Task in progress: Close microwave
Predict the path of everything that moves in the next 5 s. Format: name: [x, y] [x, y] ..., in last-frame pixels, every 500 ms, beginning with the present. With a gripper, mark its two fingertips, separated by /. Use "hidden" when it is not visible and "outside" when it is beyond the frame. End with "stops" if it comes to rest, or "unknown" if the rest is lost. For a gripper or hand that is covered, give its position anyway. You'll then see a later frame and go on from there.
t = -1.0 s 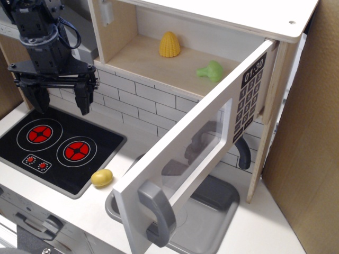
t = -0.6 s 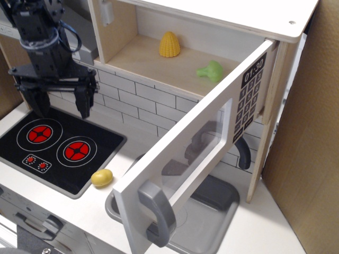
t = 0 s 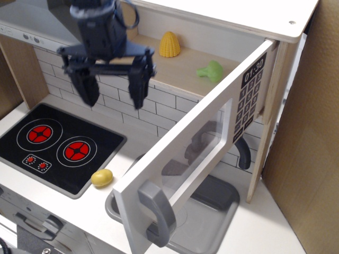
white microwave door: [202, 145] [202, 145] [202, 145] [199, 142] [184, 129] [171, 114] [167, 107] [167, 107] [167, 107] [166, 101] [164, 79]
black robot gripper: [92, 106]/[138, 108] [132, 93]/[184, 98] [152, 96]/[205, 99] [162, 103]/[214, 109] [143, 100]/[193, 109] [124, 88]/[172, 99] [115, 77]/[166, 87] [124, 114]/[177, 128] [129, 167]/[176, 183] [122, 157]/[164, 169] [114, 116]/[152, 126]

